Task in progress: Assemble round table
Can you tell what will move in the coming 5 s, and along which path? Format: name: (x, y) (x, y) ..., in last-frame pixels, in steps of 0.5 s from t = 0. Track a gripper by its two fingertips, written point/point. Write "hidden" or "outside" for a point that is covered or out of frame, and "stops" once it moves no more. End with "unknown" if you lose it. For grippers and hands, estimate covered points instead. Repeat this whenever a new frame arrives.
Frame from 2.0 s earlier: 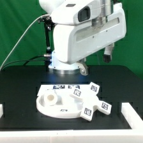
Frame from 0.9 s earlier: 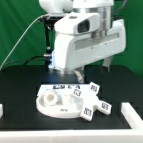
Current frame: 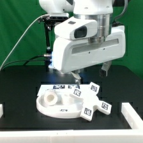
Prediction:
white cross-shaped table base: (90, 101) (90, 101) (90, 101) (90, 101) (90, 101) (90, 101) (90, 101) (90, 101) (91, 101) (91, 101) (93, 99)
gripper: (81, 83)/(101, 77) (82, 84)/(101, 78) (90, 87)/(109, 80) (85, 89)/(103, 82) (88, 93)/(106, 87) (83, 97)/(102, 90) (88, 99)/(106, 94) (84, 100)/(102, 95) (85, 103)/(103, 97) (83, 103)/(101, 98) (86, 103)/(98, 99)

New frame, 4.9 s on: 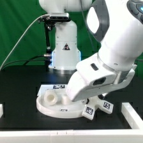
white cross-shaped table base: (93, 100) (94, 95) (103, 71) (103, 72) (105, 76) (106, 79) (107, 81) (111, 85) (113, 86) (113, 87) (112, 87)
gripper: (85, 103)/(99, 99) (87, 98)/(99, 94) (97, 73)/(109, 71) (96, 75)/(108, 74) (96, 75)/(109, 75) (99, 79)/(112, 79) (100, 80)/(113, 80) (107, 86)/(118, 86) (107, 86)/(118, 86) (107, 87)/(118, 87) (104, 87)/(121, 87)

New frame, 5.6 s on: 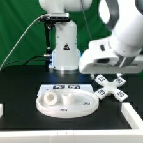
gripper: (93, 76)/(112, 76) (89, 76)/(108, 75) (63, 76)/(84, 75) (59, 77)/(80, 76) (37, 93)/(59, 92) (36, 94)/(57, 93) (35, 97)/(56, 97) (37, 98)/(57, 96) (32, 94)/(53, 93) (33, 92)/(54, 93) (35, 93)/(56, 94)

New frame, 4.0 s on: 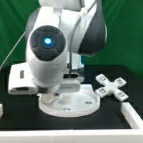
white cylindrical table leg: (50, 95) (50, 95) (50, 95) (50, 95) (50, 95) (50, 95) (49, 95) (41, 90) (28, 91) (24, 96) (24, 96)
gripper: (32, 94)/(53, 93) (33, 92)/(54, 93) (35, 93)/(56, 94) (37, 88)/(57, 92) (37, 89)/(56, 93) (39, 90)/(57, 95) (43, 91)/(54, 94) (38, 86)/(49, 89) (19, 88)/(31, 88) (17, 94)/(29, 94) (17, 94)/(29, 94)

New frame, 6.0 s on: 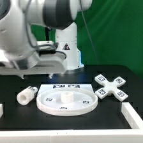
white round tabletop: (67, 102) (67, 102) (67, 102) (67, 102) (67, 102) (67, 102) (65, 101) (66, 102) (72, 108) (72, 109) (81, 116)
gripper: (27, 77)/(47, 77) (28, 80)/(49, 79) (44, 83)/(65, 83) (48, 86)/(69, 87) (56, 90)/(76, 91) (55, 97)/(75, 98) (57, 97)/(71, 98) (60, 98)/(72, 99) (66, 104)/(80, 104) (66, 106)/(80, 106) (73, 112)/(88, 112)

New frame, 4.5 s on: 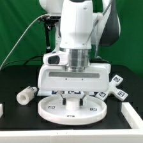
white round tabletop: (72, 109) (81, 116) (85, 117) (91, 118) stops
gripper: (66, 106)/(80, 106) (73, 112)/(88, 112) (74, 113)/(88, 113) (83, 114)/(98, 115) (80, 115)/(100, 115) (63, 97)/(87, 96) (54, 90)/(78, 90) (44, 86)/(68, 88) (39, 84)/(64, 86) (14, 77)/(37, 79) (11, 80)/(33, 82)

